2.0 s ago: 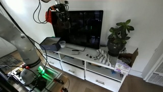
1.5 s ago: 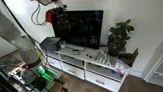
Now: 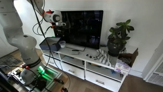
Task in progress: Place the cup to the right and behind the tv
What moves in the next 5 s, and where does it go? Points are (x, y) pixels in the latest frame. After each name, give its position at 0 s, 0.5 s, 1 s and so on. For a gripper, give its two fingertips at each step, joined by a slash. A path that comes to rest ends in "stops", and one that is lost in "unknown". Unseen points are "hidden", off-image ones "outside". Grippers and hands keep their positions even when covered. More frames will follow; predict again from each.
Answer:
clear plastic cup: (62, 44) (62, 44) (62, 44) (62, 44) (62, 43) (62, 43) (65, 42) (65, 43) (68, 42) (71, 43) (71, 43)
gripper: (64, 38)/(59, 37) (64, 39)/(60, 38) (65, 42)/(62, 40) (66, 44)/(63, 42) (66, 44)/(64, 43) (65, 43)/(65, 43) (68, 40)/(68, 40) (68, 41)/(68, 41) (71, 41)/(71, 40) (74, 42)/(74, 42) (73, 42)/(73, 42)

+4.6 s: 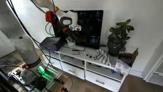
clear plastic cup: (71, 43) (71, 43) (76, 42) (82, 42) (88, 41) (93, 42) (99, 42) (103, 42) (102, 44) (103, 45) (103, 46)
gripper: (73, 42)/(73, 42) (73, 42)/(73, 42) (74, 42)/(74, 41) (80, 40)/(80, 40) (88, 42)/(88, 42) (96, 43)/(97, 42) (102, 43)/(102, 42) (102, 43)/(102, 42) (100, 43)/(101, 43) (101, 44)/(102, 44) (102, 44)/(102, 44)

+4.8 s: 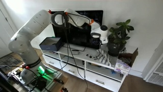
gripper: (102, 44)/(102, 44) (102, 45)/(102, 45) (102, 46)/(102, 45) (102, 47)/(102, 47) (102, 48)/(102, 47) (102, 48)/(104, 45) (102, 46)/(104, 41) (102, 44)/(105, 40) (103, 48)/(105, 43) (104, 48)/(104, 43) (105, 47)/(103, 43)

